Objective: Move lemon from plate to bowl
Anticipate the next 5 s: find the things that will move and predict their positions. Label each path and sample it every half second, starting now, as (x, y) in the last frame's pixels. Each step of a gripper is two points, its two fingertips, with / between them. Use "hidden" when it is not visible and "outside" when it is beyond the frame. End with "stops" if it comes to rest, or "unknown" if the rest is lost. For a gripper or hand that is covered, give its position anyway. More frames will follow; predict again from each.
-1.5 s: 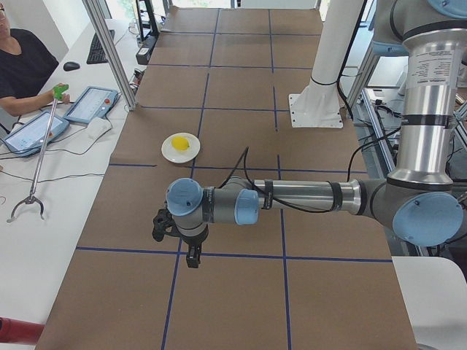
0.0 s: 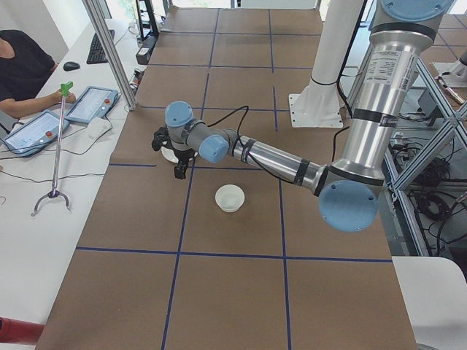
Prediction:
yellow lemon: hidden hidden (180, 144) (180, 144) (180, 144) (180, 144) (180, 144) (179, 142) (182, 139) (192, 148) (205, 166)
black robot gripper: (180, 179)/(182, 174) (181, 162)/(182, 157) (182, 145)/(182, 140) (179, 143)/(180, 138) (177, 145)/(179, 140) (177, 147)/(179, 142) (177, 150)/(179, 145) (176, 149)/(178, 144) (180, 146)/(181, 140) (191, 156)/(192, 149) (204, 174)/(206, 167)

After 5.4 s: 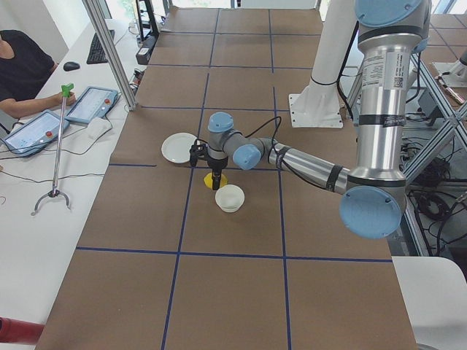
yellow lemon: (215, 181) (220, 186) (224, 192) (228, 196) (230, 199) (230, 199) hidden hidden hidden hidden hidden
black robot gripper: (215, 190)/(217, 182) (219, 195)/(221, 188) (223, 200)/(225, 193) (227, 204)/(228, 197) (224, 201)/(224, 194) (204, 192)/(206, 185) (197, 203)/(199, 196) (199, 229)/(201, 222) (202, 252)/(203, 244) (204, 258)/(206, 250) (207, 263)/(209, 255)

